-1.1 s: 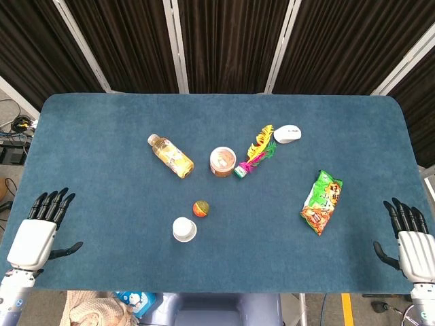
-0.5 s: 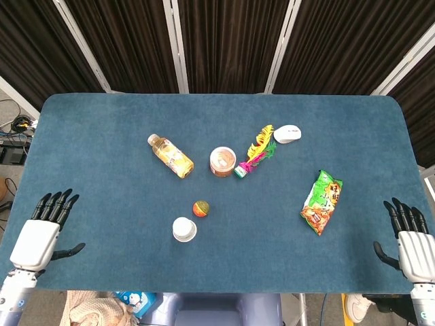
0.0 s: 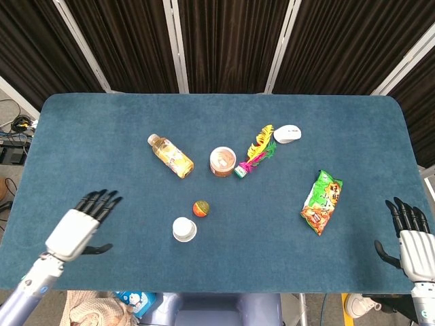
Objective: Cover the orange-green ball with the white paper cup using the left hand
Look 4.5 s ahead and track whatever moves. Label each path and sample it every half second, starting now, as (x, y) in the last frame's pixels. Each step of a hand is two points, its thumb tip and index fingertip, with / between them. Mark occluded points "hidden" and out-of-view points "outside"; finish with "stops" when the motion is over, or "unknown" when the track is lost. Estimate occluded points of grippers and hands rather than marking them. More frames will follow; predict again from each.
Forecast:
white paper cup: (184, 230) (184, 230) (184, 230) (184, 230) (186, 229) (191, 229) (201, 213) (201, 208) stops
left robot hand: (111, 245)/(122, 198) (154, 245)/(172, 204) (174, 243)/(194, 207) (184, 240)/(201, 209) (186, 237)/(201, 208) (190, 236)/(204, 208) (200, 221)/(213, 192) (201, 216)/(213, 188) (190, 218)/(203, 183) (145, 220)/(154, 175)

